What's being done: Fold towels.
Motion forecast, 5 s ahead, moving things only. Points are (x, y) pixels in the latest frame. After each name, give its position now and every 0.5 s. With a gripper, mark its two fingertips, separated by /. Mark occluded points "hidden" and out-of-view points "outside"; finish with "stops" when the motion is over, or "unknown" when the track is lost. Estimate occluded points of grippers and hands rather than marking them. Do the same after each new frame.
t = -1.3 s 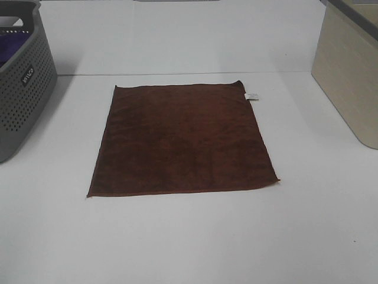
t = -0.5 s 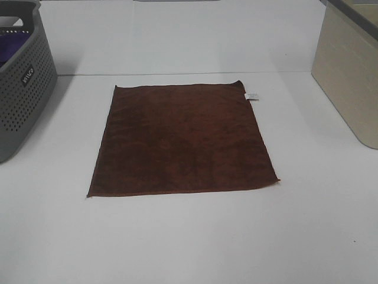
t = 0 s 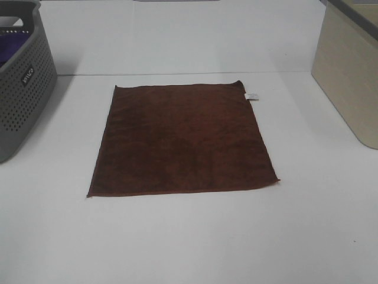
left gripper: outside outside outside outside outside outside outside outside (58, 159)/(24, 181) (84, 160)/(55, 181) (99, 165)/(76, 188)
right gripper: outside outside outside outside outside outside outside (351, 118)/(377, 129) (306, 136)/(343, 147) (280, 149)/(316, 163) (284, 153)/(314, 172)

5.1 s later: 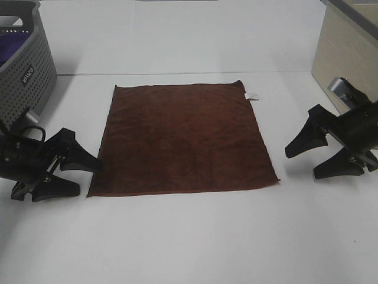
brown towel: (182, 141) (182, 139) (182, 138) (183, 143) (184, 153) (183, 137) (183, 131) (183, 129) (178, 128) stops
left gripper: (102, 166)/(80, 190) (112, 171)/(98, 187) (121, 176)/(116, 184) (121, 182)/(119, 187) (114, 190)/(111, 195) (120, 125)/(117, 129) (125, 107)/(123, 111) (129, 105)/(123, 109) (132, 104)/(105, 114) (129, 98)/(96, 111) (116, 107)/(86, 124)
right gripper: (286, 153)/(314, 174) (269, 164)/(286, 177) (251, 174)/(258, 181) (249, 183)/(252, 187) (258, 190)/(262, 195) (249, 122)/(253, 127) (242, 106)/(246, 110) (237, 105)/(245, 109) (238, 103)/(263, 111) (246, 112)/(273, 122) (256, 122)/(287, 132)

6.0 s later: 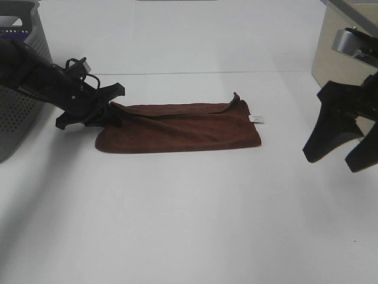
brown towel: (180, 128) (183, 112) (204, 112) (210, 121) (212, 121) (212, 120) (212, 120) (216, 120) (219, 120) stops
left gripper: (122, 121)/(120, 125) (151, 72)/(149, 75) (211, 71)/(208, 74) (234, 87)/(219, 94) (233, 75)/(211, 91) (176, 24)/(153, 38) (157, 24)/(133, 35) (155, 26)/(131, 36) outside outside outside
right gripper: (307, 157)/(350, 167) (315, 165)/(360, 173) (318, 167)/(364, 175) (316, 166)/(362, 173) (294, 138)/(333, 149) (236, 82)/(262, 101) (206, 69)/(224, 90) (219, 99)/(238, 116) (239, 80)/(264, 92) (258, 48)/(290, 54) outside

